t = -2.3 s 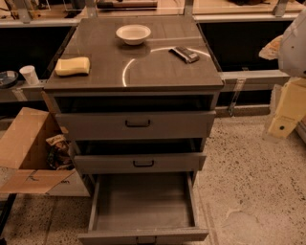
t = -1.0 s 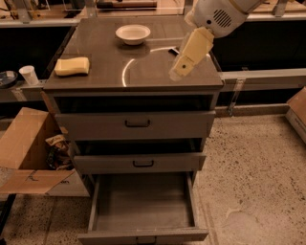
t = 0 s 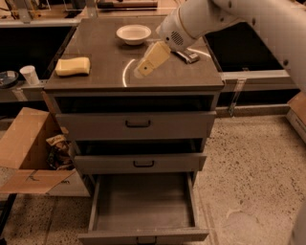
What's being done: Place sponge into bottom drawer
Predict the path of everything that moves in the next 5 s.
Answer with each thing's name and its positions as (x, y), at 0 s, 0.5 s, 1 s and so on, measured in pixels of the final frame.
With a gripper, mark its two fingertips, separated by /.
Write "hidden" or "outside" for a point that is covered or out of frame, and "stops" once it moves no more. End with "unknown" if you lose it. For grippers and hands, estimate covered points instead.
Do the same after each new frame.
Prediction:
yellow sponge: (73, 67) (73, 67) (73, 67) (73, 67) (73, 67) (73, 67) (73, 67) (69, 67) (64, 68) (68, 63) (80, 58)
robot gripper: (138, 75)/(157, 31) (121, 75)/(131, 54) (113, 76)/(123, 58) (103, 73)/(112, 57) (91, 74)/(100, 59) (79, 77)/(89, 61) (73, 77)/(85, 57) (70, 75)/(80, 57) (69, 74)/(75, 61) (74, 68)/(79, 55) (87, 65)/(93, 50)

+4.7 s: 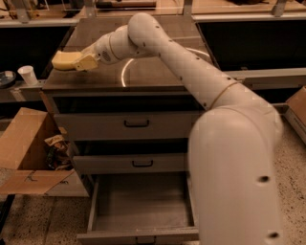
yellow sponge: (69, 61) (79, 59) (78, 61) (95, 79) (115, 110) (133, 125) (138, 129) (155, 141) (169, 155) (171, 163) (171, 175)
robot gripper: (75, 66)/(80, 53) (86, 66)/(93, 51) (86, 68)/(91, 53) (102, 85)/(105, 68) (122, 114)/(121, 98) (138, 130)/(137, 114) (143, 134)/(142, 118) (159, 147)/(160, 131) (173, 161)/(175, 146) (175, 169)/(177, 155) (174, 182)/(177, 169)

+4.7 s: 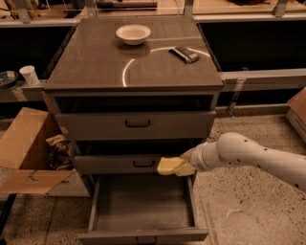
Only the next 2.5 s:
yellow sponge: (171, 166) (170, 180) (170, 195) (168, 206) (168, 214) (170, 212)
robot gripper: (175, 172)/(178, 158) (174, 186)/(177, 174) (173, 201)/(176, 189) (171, 211)/(174, 200) (171, 218)/(174, 209) (172, 217)/(176, 207)

